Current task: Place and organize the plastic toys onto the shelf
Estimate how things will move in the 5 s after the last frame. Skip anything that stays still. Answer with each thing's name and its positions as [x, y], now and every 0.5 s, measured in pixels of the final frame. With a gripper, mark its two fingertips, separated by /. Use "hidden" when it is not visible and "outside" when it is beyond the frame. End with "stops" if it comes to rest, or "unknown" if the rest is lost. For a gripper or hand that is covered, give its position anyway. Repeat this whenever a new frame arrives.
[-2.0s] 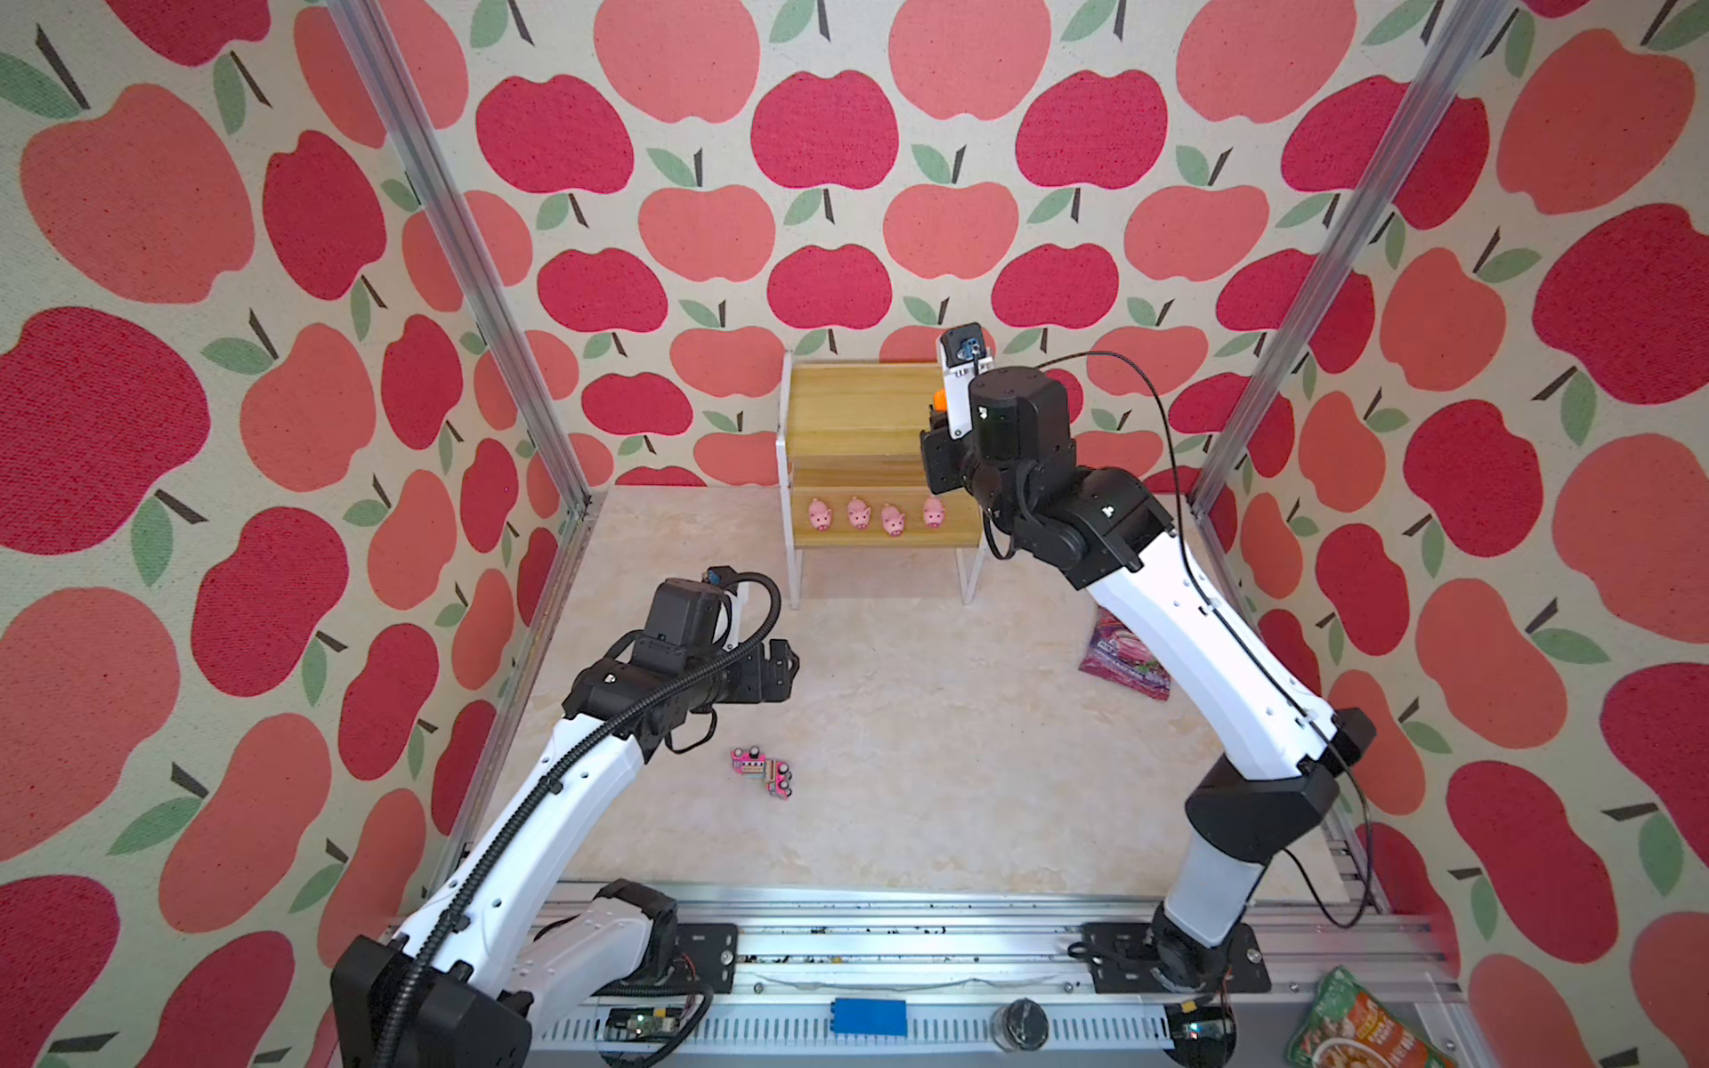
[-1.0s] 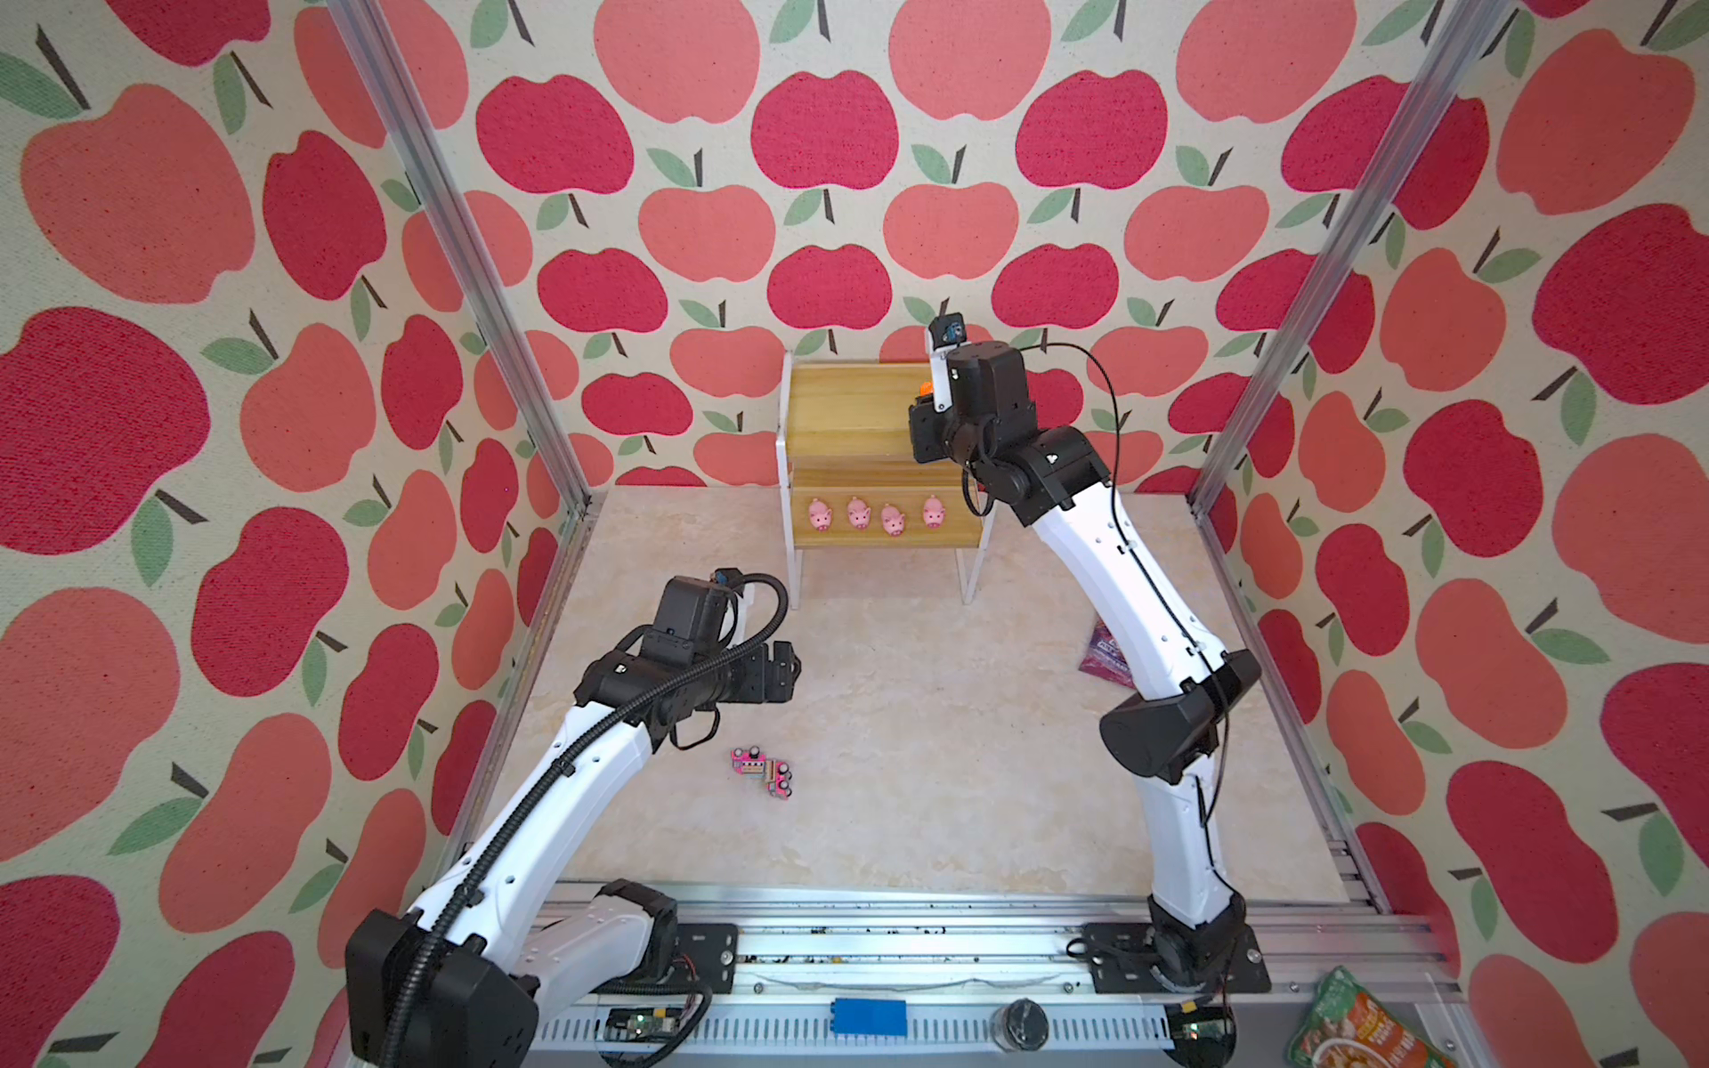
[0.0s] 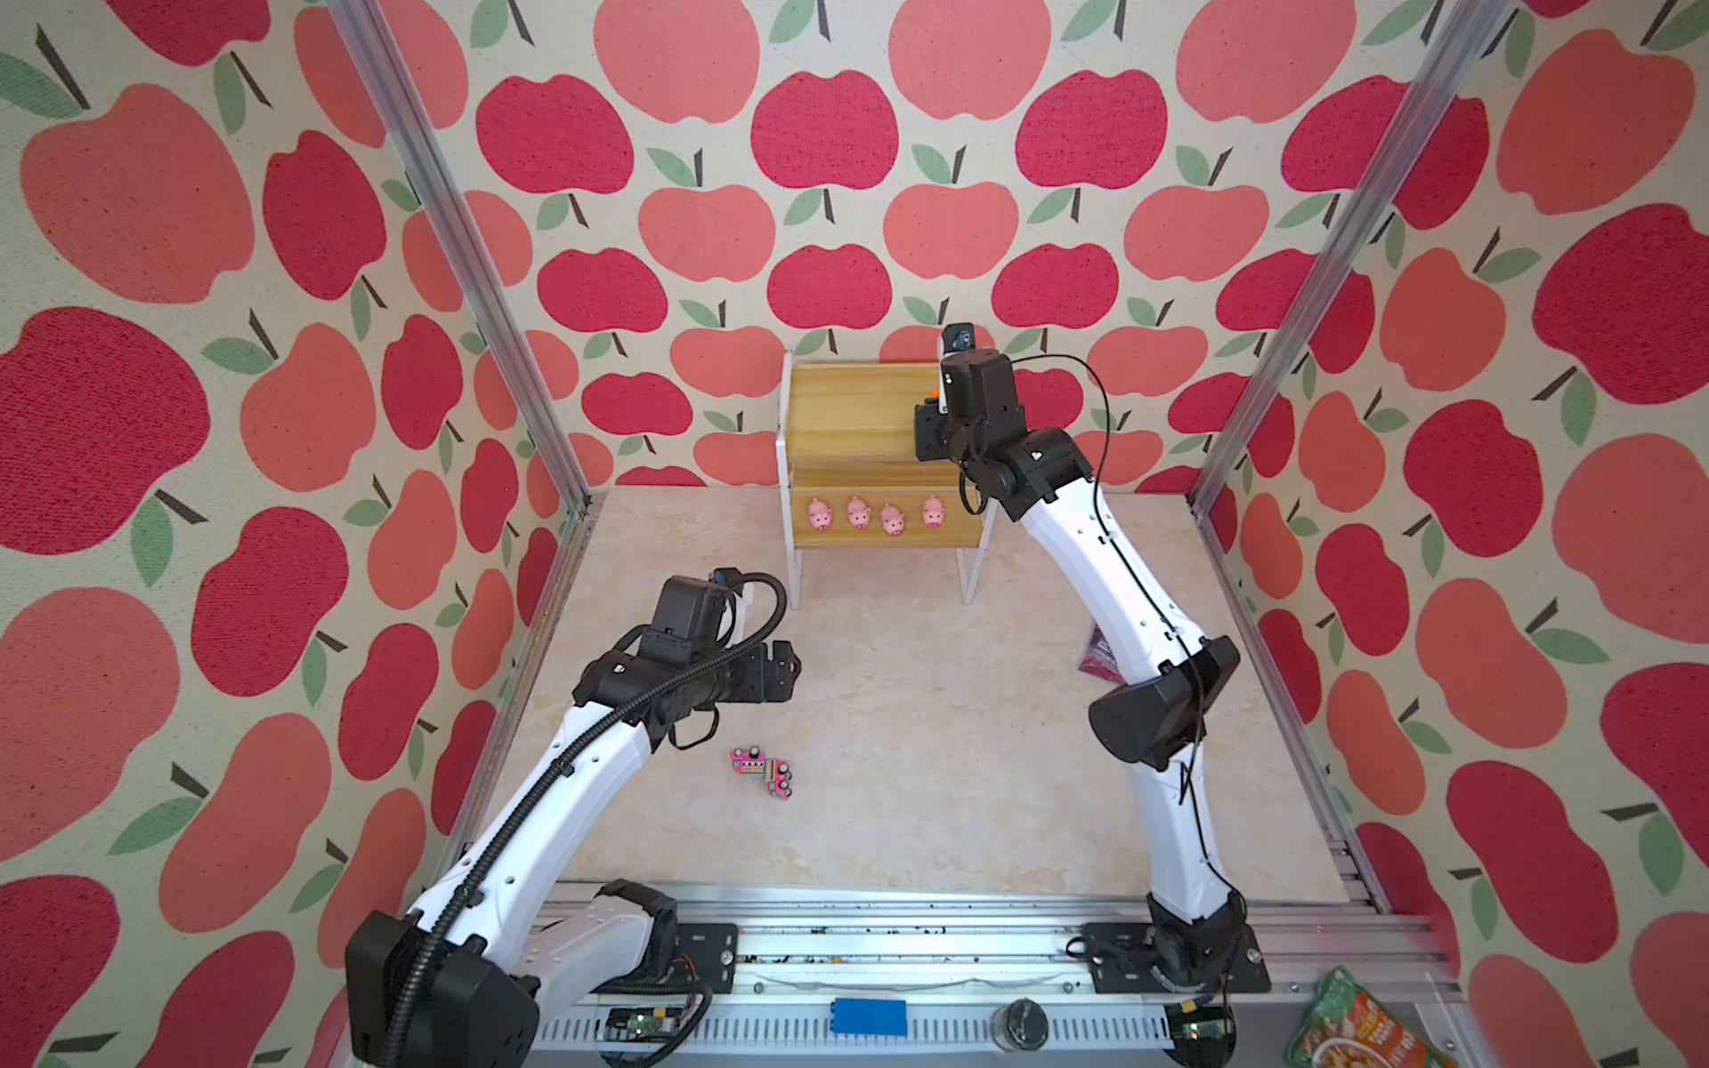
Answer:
pink and green toy truck: [780, 777] [780, 777] [780, 777] [780, 777] hidden hidden hidden hidden [825, 758] stops
robot's left gripper: [735, 666]/[799, 666] [734, 666]/[798, 666] [704, 661]/[771, 653] [687, 703]/[752, 677] [700, 751]/[754, 707] [707, 749]/[751, 700] [708, 741]/[747, 691] [712, 731]/[748, 682] [714, 729]/[752, 682] [720, 736]/[766, 696] [718, 737]/[766, 697]
robot's right gripper: [929, 410]/[948, 408] [921, 397]/[957, 395] [919, 415]/[983, 400] [849, 692]/[887, 652] [769, 811]/[794, 761] [749, 799]/[776, 760] [762, 769]/[776, 755] [810, 741]/[823, 735] [847, 743]/[867, 737] [840, 762]/[865, 727] [816, 772]/[830, 736]

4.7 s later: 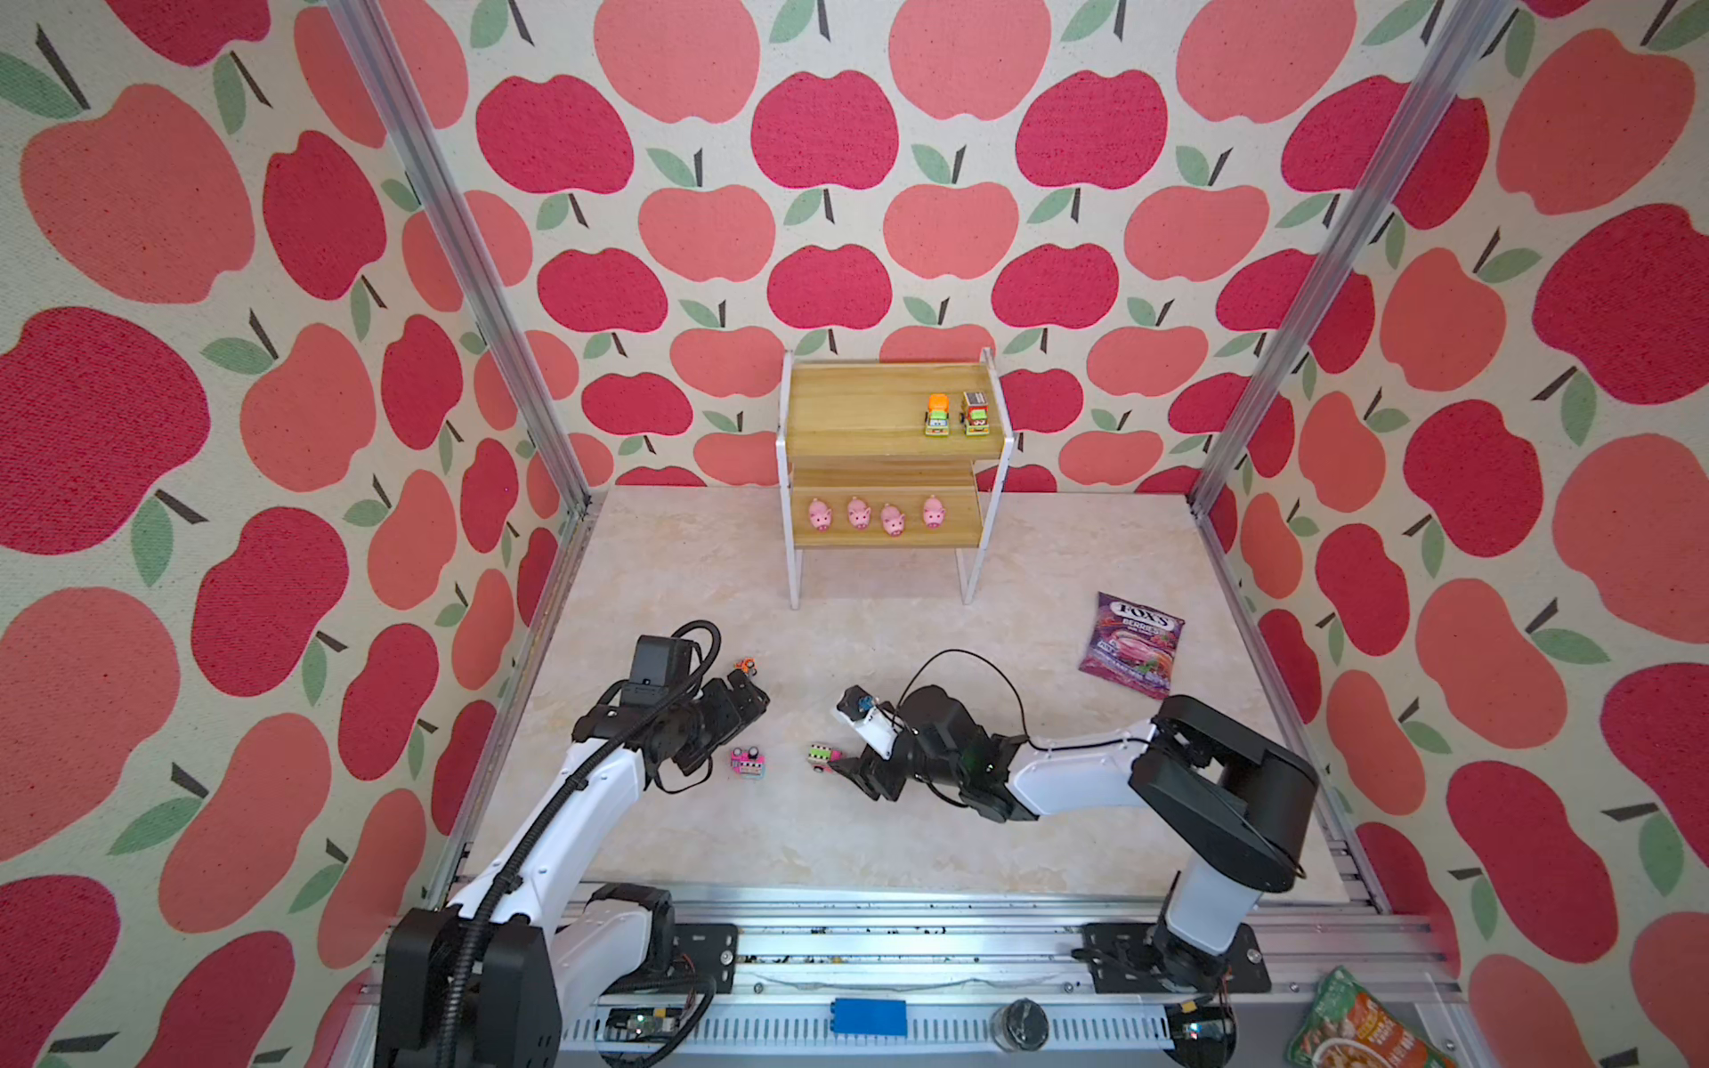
pink and green toy truck: [825, 758] [825, 758] [825, 753] hidden hidden hidden hidden hidden hidden [863, 633] [888, 487]
robot's left gripper: [718, 740]/[766, 699] [717, 730]/[766, 691] [713, 710]/[763, 674] [714, 710]/[764, 673] [719, 707]/[769, 672] [712, 649]/[772, 626] [749, 673]/[813, 676] [744, 670]/[809, 676] [739, 666]/[803, 670] [723, 660]/[787, 657] [728, 641]/[793, 637]
robot's right gripper: [830, 765]/[851, 727] [814, 770]/[826, 739] [817, 764]/[826, 746] [845, 717]/[862, 708] [859, 713]/[881, 708] [851, 691]/[890, 679] [852, 709]/[881, 698] [862, 724]/[887, 714] [860, 717]/[876, 711] [857, 655]/[875, 647] [895, 477]/[916, 470]

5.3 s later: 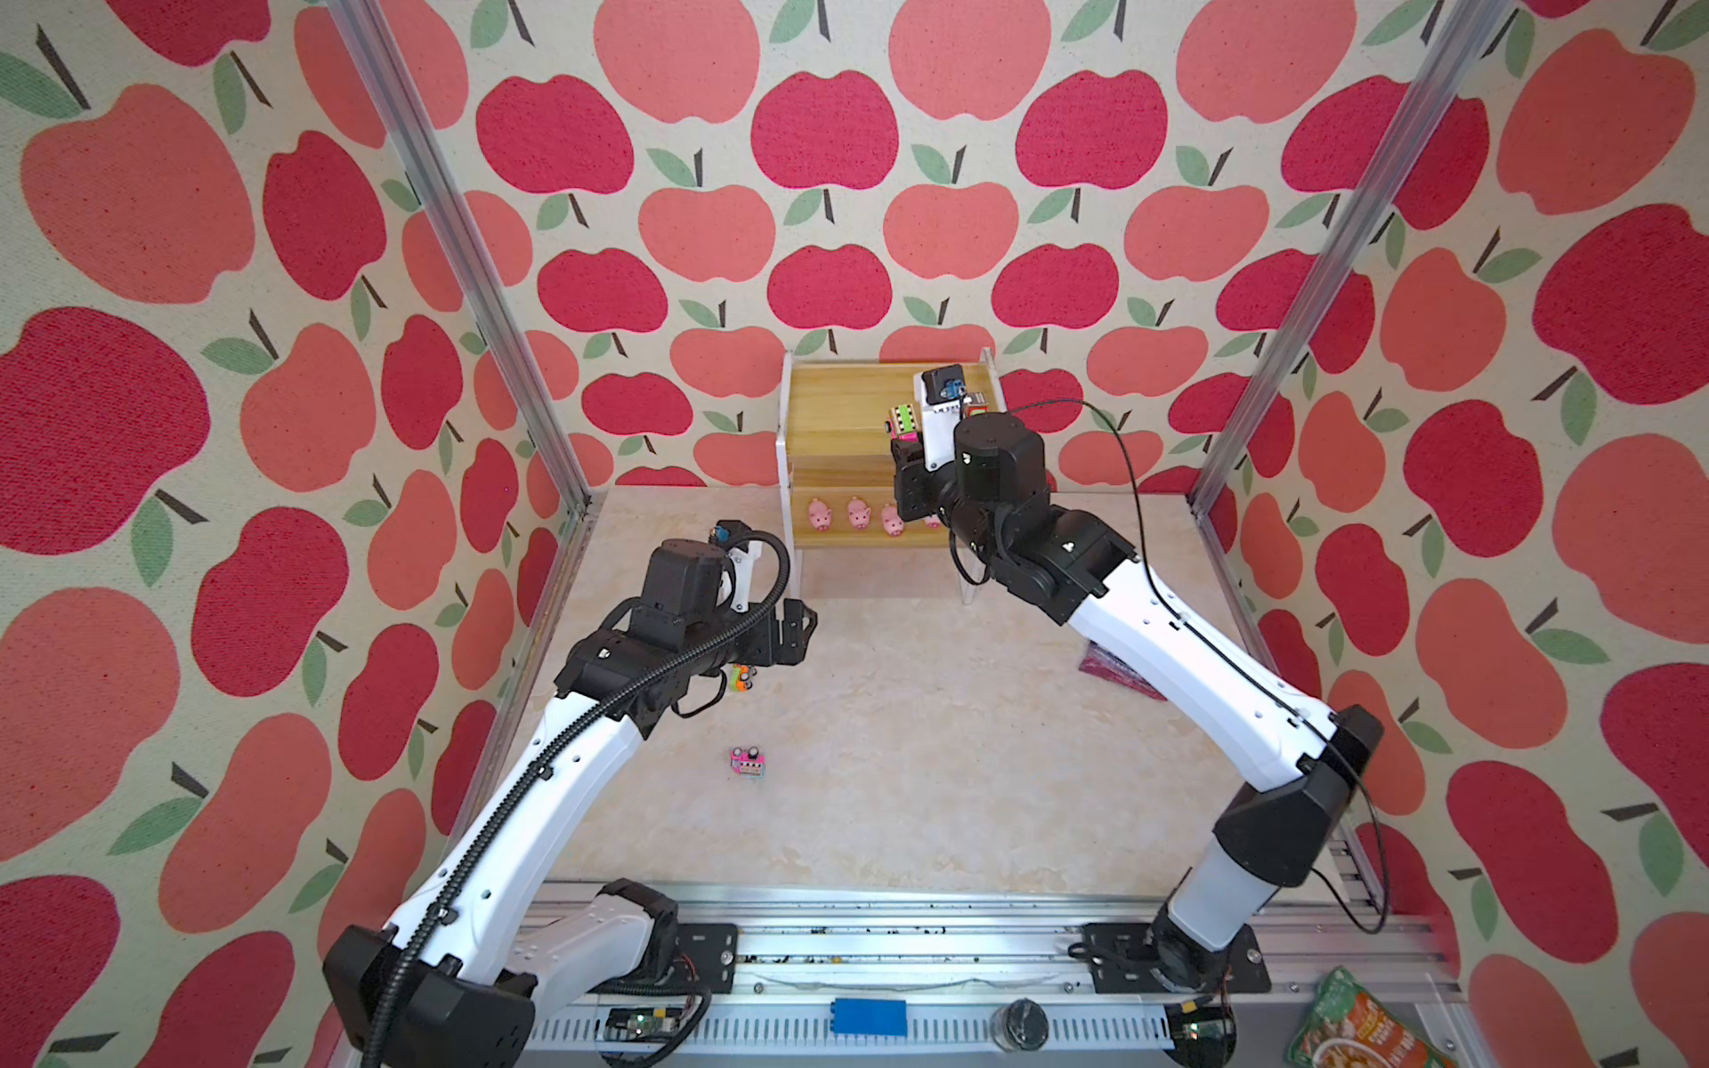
robot's left gripper: [746, 614]/[814, 618] [746, 624]/[813, 628] [743, 625]/[809, 628] [743, 625]/[809, 627] [743, 624]/[809, 626] [743, 624]/[808, 626] [741, 623]/[807, 625] [738, 623]/[803, 623] [710, 630]/[775, 617] [692, 687]/[754, 667] [685, 724]/[742, 688]
robot's right gripper: [894, 444]/[915, 439] [874, 427]/[895, 423] [879, 414]/[900, 412] [889, 411]/[909, 411] [887, 424]/[907, 424] [888, 416]/[908, 416] [881, 415]/[905, 415] [867, 395]/[913, 394] [875, 436]/[935, 422] [844, 692]/[879, 661] [774, 781]/[792, 739]

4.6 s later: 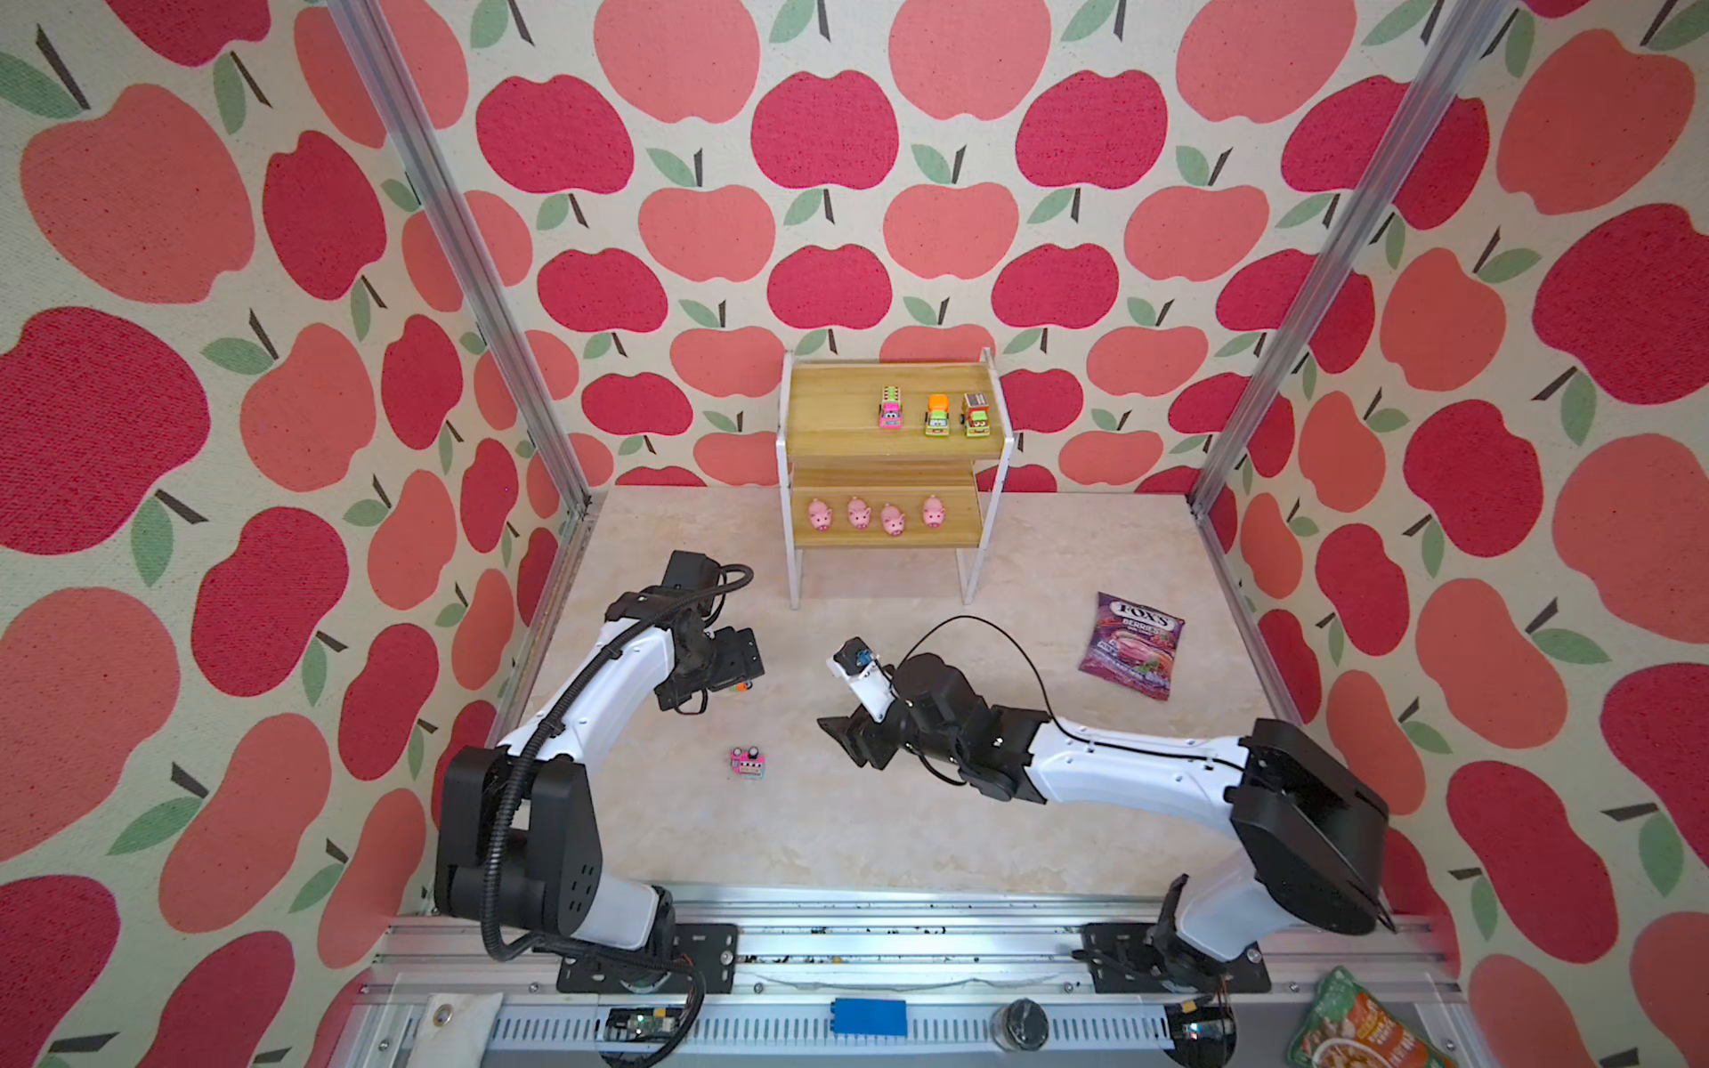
pink and teal toy truck: [748, 761] [748, 761] [745, 762] [750, 758] [791, 744] [864, 727] [938, 710] [948, 708] stops
robot's left gripper: [692, 694]/[754, 671] [686, 724]/[741, 686] [696, 717]/[749, 679] [698, 708]/[749, 671] [711, 676]/[763, 643] [743, 667]/[798, 642] stops
robot's right gripper: [821, 722]/[850, 686] [766, 785]/[784, 741] [739, 801]/[754, 753] [738, 780]/[749, 752] [808, 706]/[824, 687] [908, 702]/[924, 705] [936, 699]/[950, 714] [971, 687]/[1000, 702] [936, 709]/[976, 694] [941, 726]/[980, 709] [950, 713]/[991, 703]

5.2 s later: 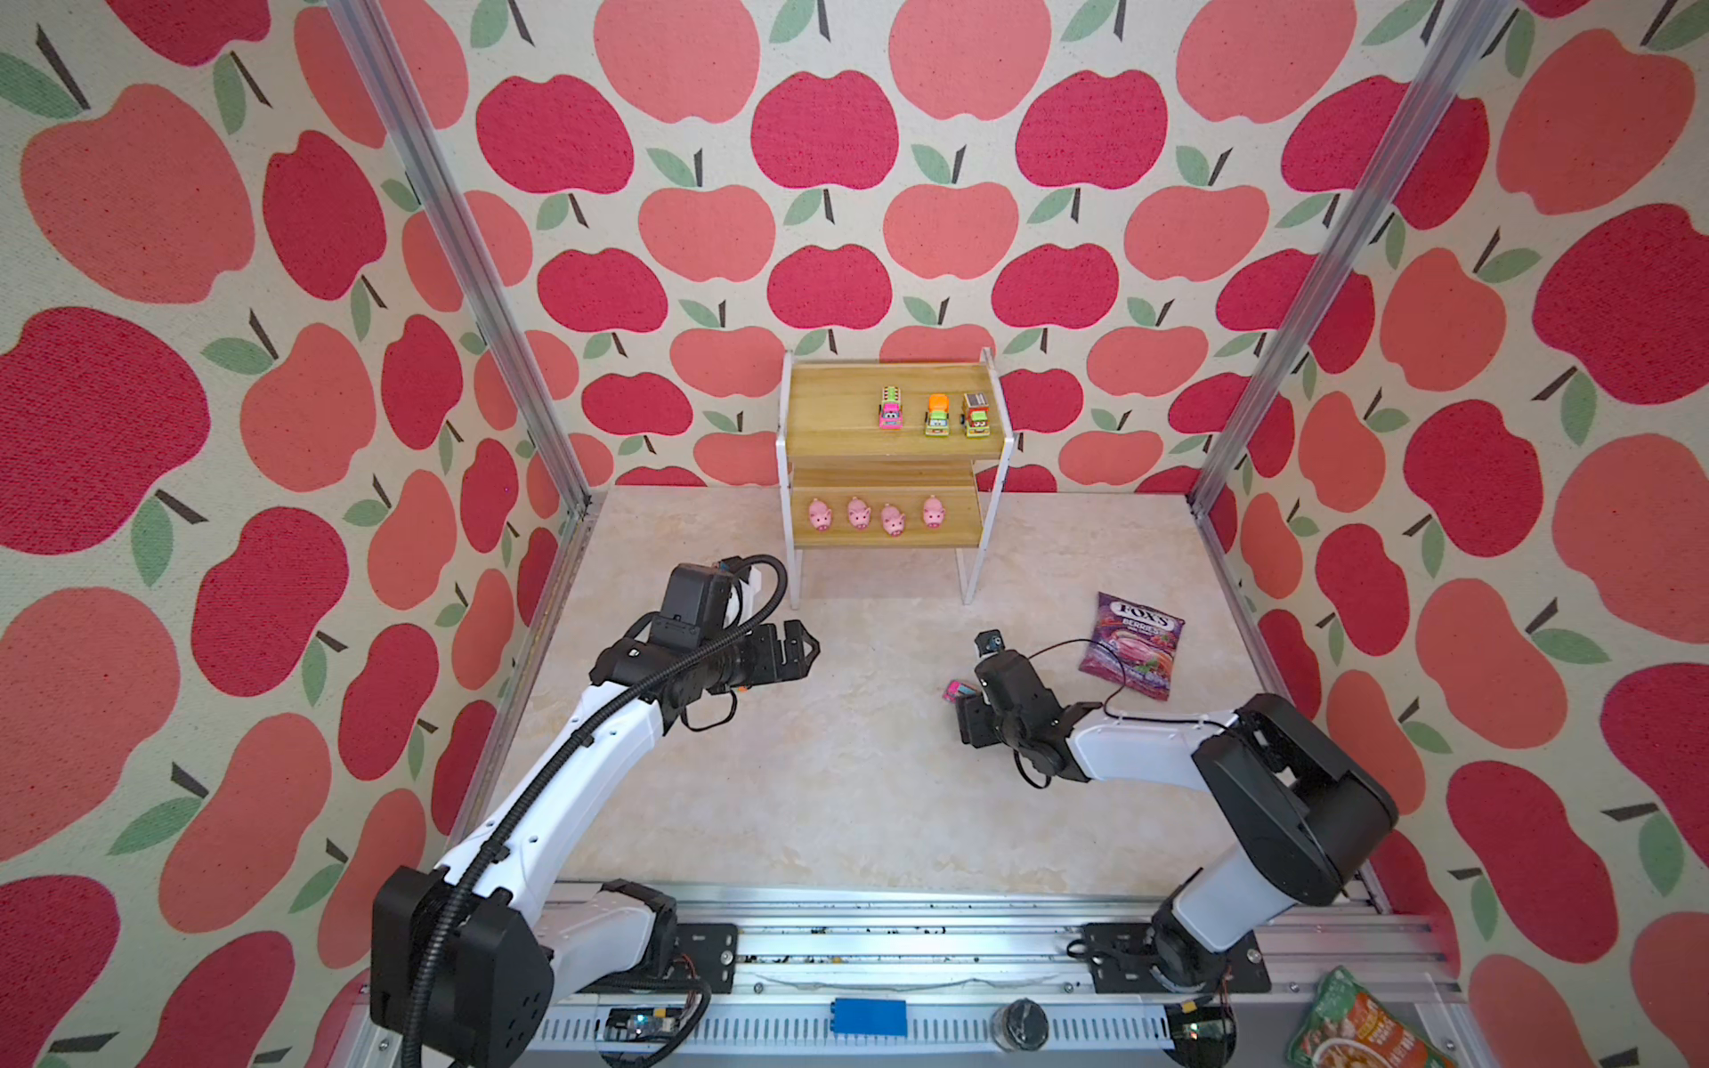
pink and teal toy truck: [959, 692] [975, 689] [976, 689] [977, 689] [977, 689] [977, 688] [977, 681] [972, 630] hidden hidden hidden
robot's left gripper: [757, 657]/[817, 648] [828, 668]/[889, 684] [913, 665]/[955, 705] [949, 670]/[978, 708] [968, 670]/[987, 700] [980, 675]/[995, 699] [980, 674]/[990, 689] [963, 599]/[980, 611] [886, 424]/[913, 430] [825, 428]/[849, 430] [834, 411]/[860, 412]
robot's right gripper: [959, 709]/[1000, 700] [981, 702]/[1022, 699] [1019, 690]/[1062, 691] [1040, 692]/[1080, 691] [1044, 696]/[1081, 694] [1048, 697]/[1085, 695] [1057, 696]/[1094, 694] [1072, 697]/[1111, 695] [1067, 637]/[1106, 631] [1024, 611]/[1060, 594] [1028, 617]/[1066, 597]

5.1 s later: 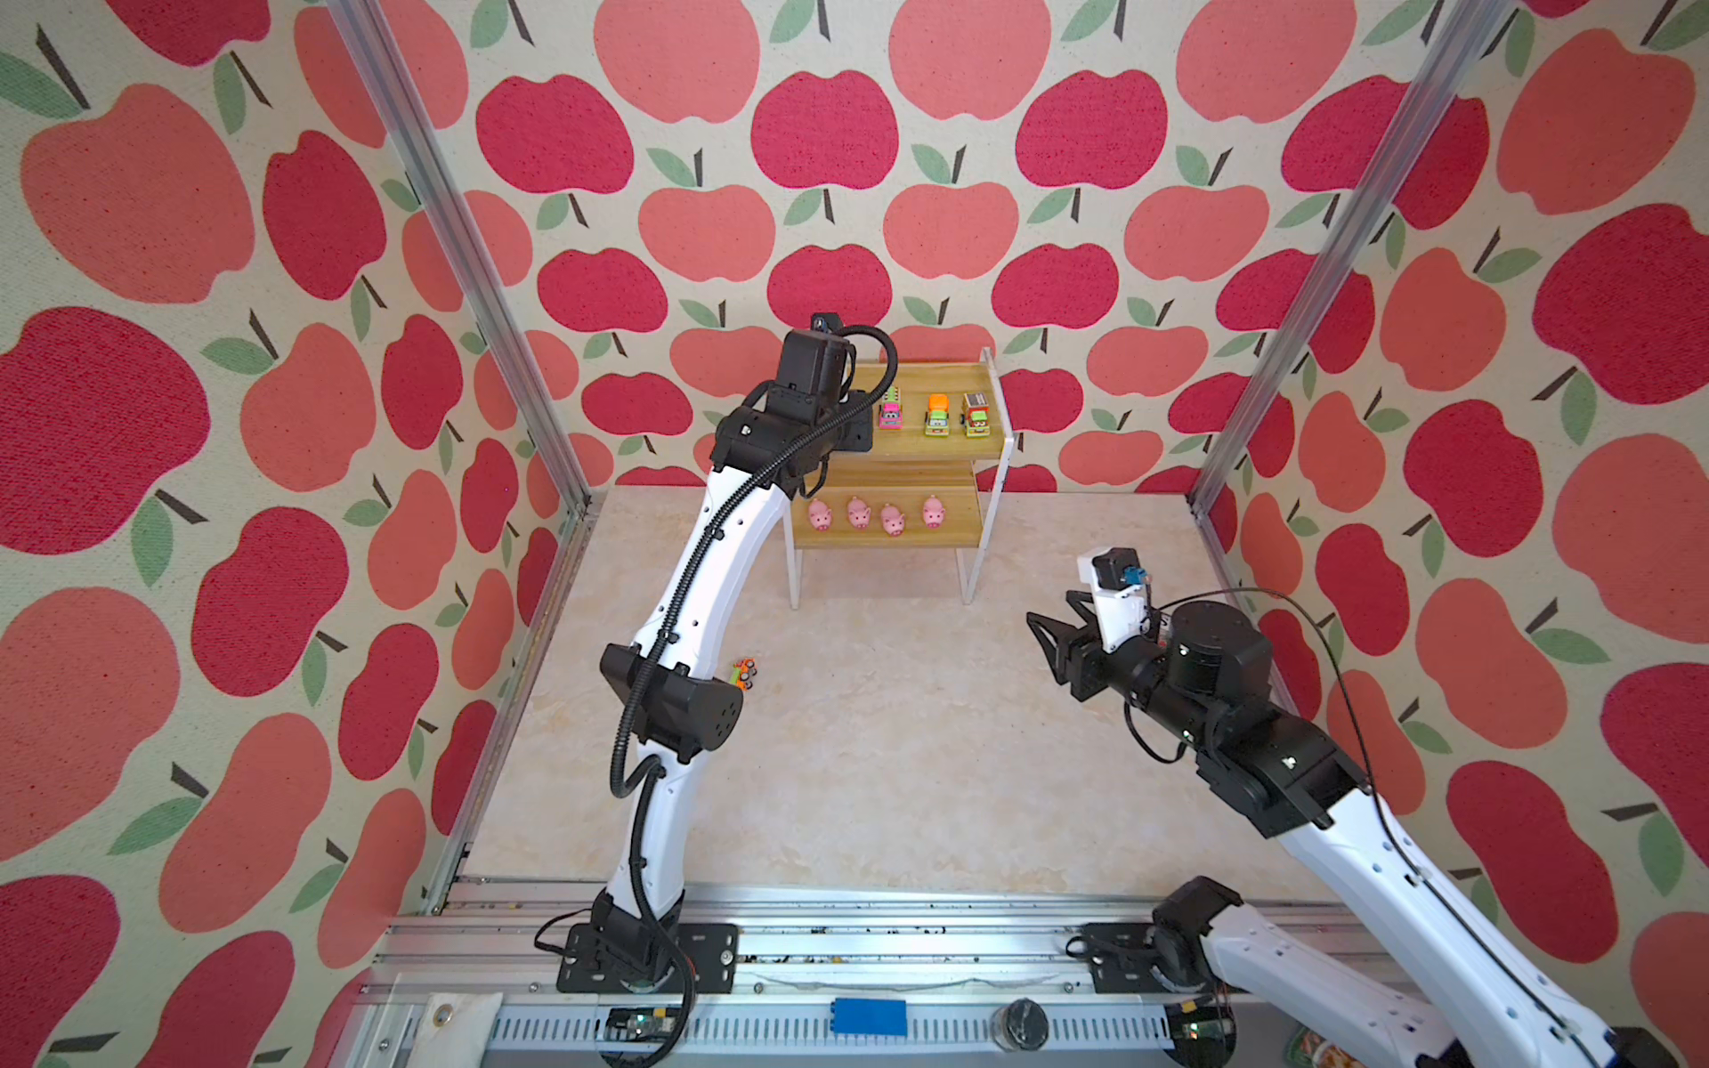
robot's left gripper: [837, 410]/[863, 410] [839, 401]/[865, 399] [842, 394]/[867, 390] [836, 395]/[875, 387] [815, 363]/[876, 353] [718, 379]/[787, 365] [612, 612]/[671, 577] [634, 666]/[687, 629] [636, 659]/[687, 624] stops
robot's right gripper: [1028, 617]/[1066, 598] [1028, 621]/[1066, 601] [1027, 624]/[1065, 605] [1023, 626]/[1060, 607] [1013, 625]/[1050, 606] [943, 638]/[982, 608] [774, 723]/[808, 675] [723, 687]/[769, 664] [718, 661]/[766, 654] stops

